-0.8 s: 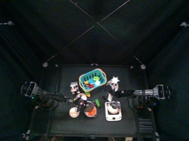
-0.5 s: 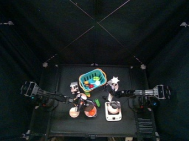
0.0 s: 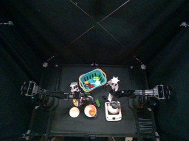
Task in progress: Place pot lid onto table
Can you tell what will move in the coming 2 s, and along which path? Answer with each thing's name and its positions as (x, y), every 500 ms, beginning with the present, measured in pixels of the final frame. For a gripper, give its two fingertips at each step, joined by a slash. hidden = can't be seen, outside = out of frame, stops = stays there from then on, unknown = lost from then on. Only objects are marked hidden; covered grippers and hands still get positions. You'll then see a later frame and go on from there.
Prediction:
black pot lid: (88, 100) (93, 97) (95, 95) stops
robot's left gripper: (89, 96)/(89, 101) (96, 95)/(96, 100) (97, 92)/(97, 97) (97, 92)/(97, 98) (92, 92)/(92, 98)

